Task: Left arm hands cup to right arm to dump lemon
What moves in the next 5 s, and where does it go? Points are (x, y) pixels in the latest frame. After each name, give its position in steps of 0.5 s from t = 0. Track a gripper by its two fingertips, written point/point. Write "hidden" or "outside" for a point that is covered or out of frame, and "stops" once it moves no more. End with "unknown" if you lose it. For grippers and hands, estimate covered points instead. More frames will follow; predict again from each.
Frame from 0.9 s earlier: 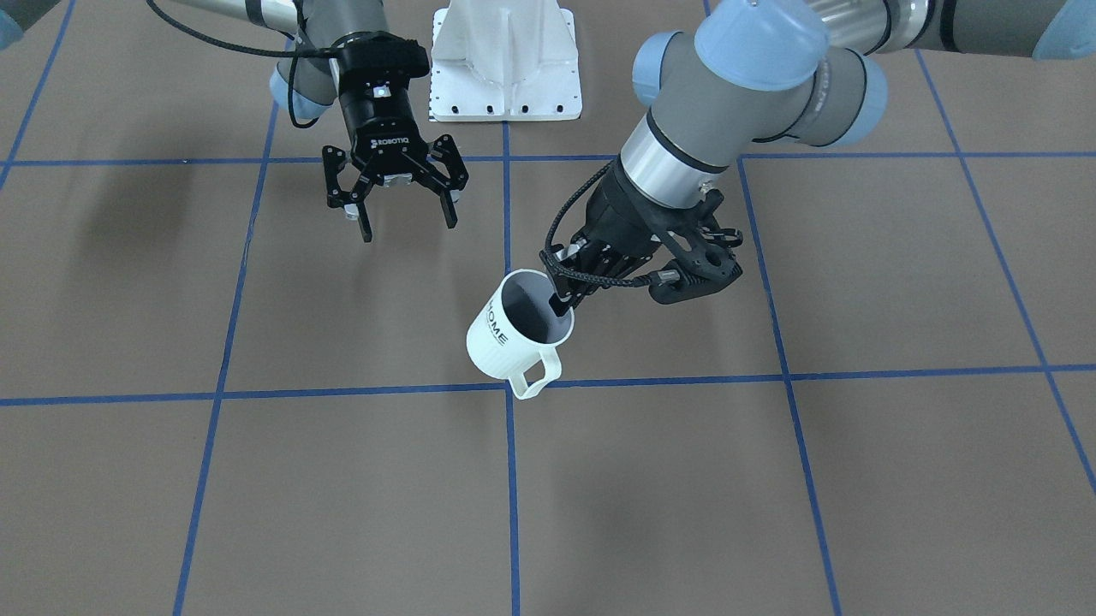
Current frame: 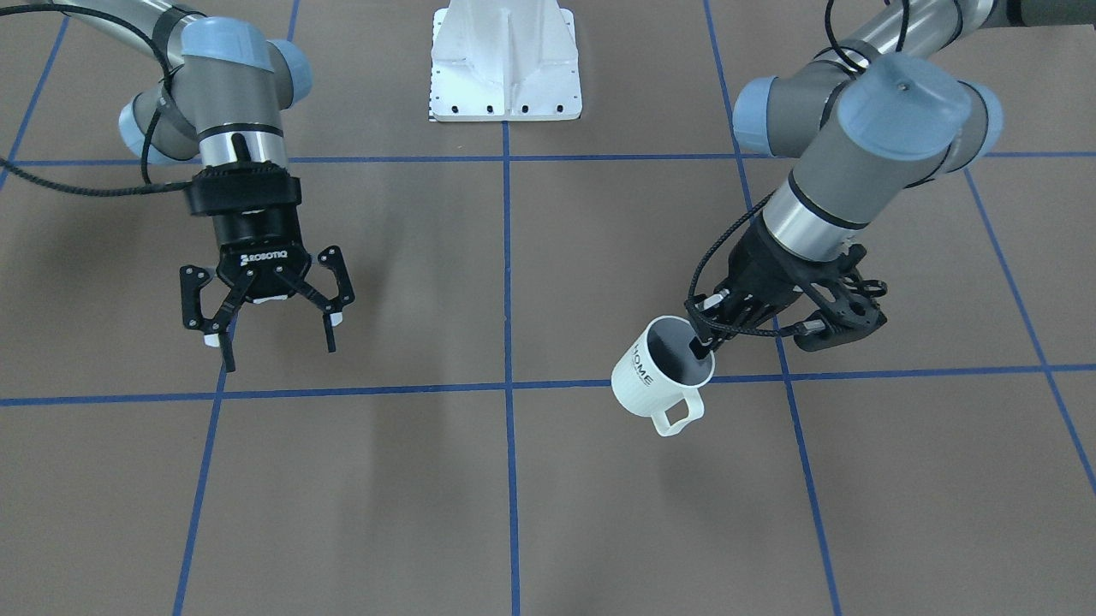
white mug: (663, 373) (757, 338) (836, 308) (872, 294) stops
robot's left gripper: (700, 352)/(698, 352) (796, 324)/(794, 325) (878, 297)/(875, 297) (909, 287)/(906, 286) (913, 287)/(904, 285) (957, 288)/(902, 281) (1089, 279)/(1016, 269) outside outside outside outside
robot's right gripper: (326, 356)/(232, 374) (210, 392)/(116, 415) (74, 380)/outside outside outside outside outside outside outside outside outside

